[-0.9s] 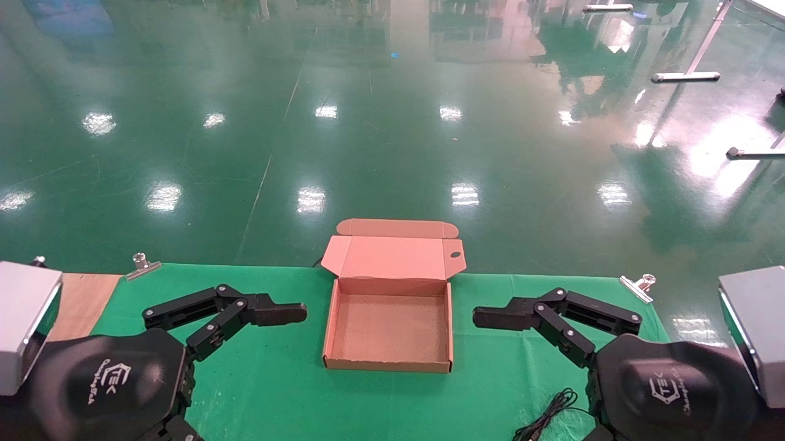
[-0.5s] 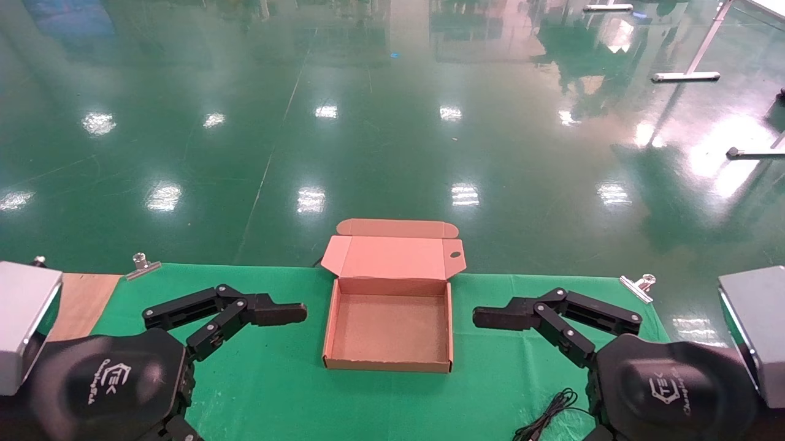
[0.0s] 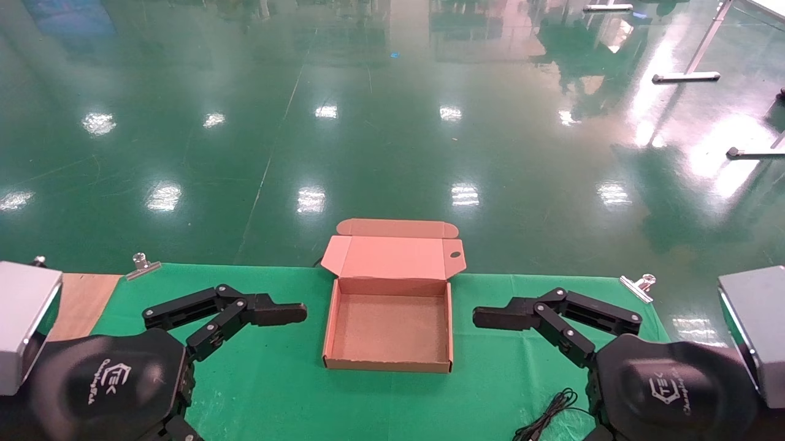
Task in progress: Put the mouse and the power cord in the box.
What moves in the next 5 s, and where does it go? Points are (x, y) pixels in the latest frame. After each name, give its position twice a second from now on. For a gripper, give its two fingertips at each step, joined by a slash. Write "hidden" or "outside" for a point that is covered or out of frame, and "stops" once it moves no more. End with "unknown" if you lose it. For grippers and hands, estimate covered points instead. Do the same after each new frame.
black wired mouse: (613, 437) (613, 437) (613, 437) (613, 437) (613, 437) (613, 437) (614, 438) (612, 435) (577, 397) (489, 301) (440, 245)
bundled black power cord: hidden hidden hidden hidden hidden hidden hidden hidden (216, 382) (289, 264) (351, 209)
robot's left gripper: (291, 440)/(294, 328) outside/(307, 375) outside/(245, 410) outside/(213, 431) outside/(208, 438) outside/(210, 436) outside outside (201, 380)/(204, 370) (283, 242)/(284, 233) (344, 212)/(345, 203)
robot's right gripper: outside/(482, 350) outside/(484, 397) outside/(551, 404) outside/(553, 393) outside/(523, 399) outside/(527, 405) outside/(534, 418) (543, 437)/(538, 428) (522, 360)/(520, 356) (459, 243)/(457, 239) (429, 211)/(428, 207)

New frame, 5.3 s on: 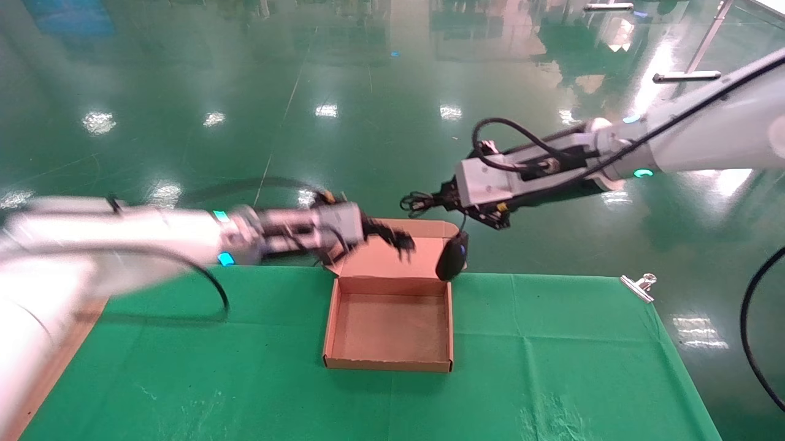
black wired mouse: (446, 247) (461, 272) (466, 284) (450, 289) (408, 301) (378, 323) (368, 332) (371, 330) stops
bundled black power cord: (378, 233) (398, 287) (404, 314) (406, 322) stops
robot's left gripper: (373, 239)/(373, 230) (395, 303)/(395, 295) (398, 309)/(398, 300) (398, 307)/(397, 291) (337, 316)/(330, 277) (266, 342)/(254, 290) (291, 360)/(279, 308) (306, 362)/(294, 311) (312, 352)/(298, 299) (315, 340)/(300, 283) (309, 347)/(297, 278)
robot's right gripper: (438, 220)/(437, 216) (454, 246)/(453, 242) (454, 254)/(453, 251) (430, 259)/(429, 255) (389, 271)/(388, 268) (360, 296)/(359, 293) (382, 309)/(382, 305) (384, 315)/(382, 305) (378, 345)/(378, 316) (373, 367)/(384, 318) (392, 374)/(409, 311)

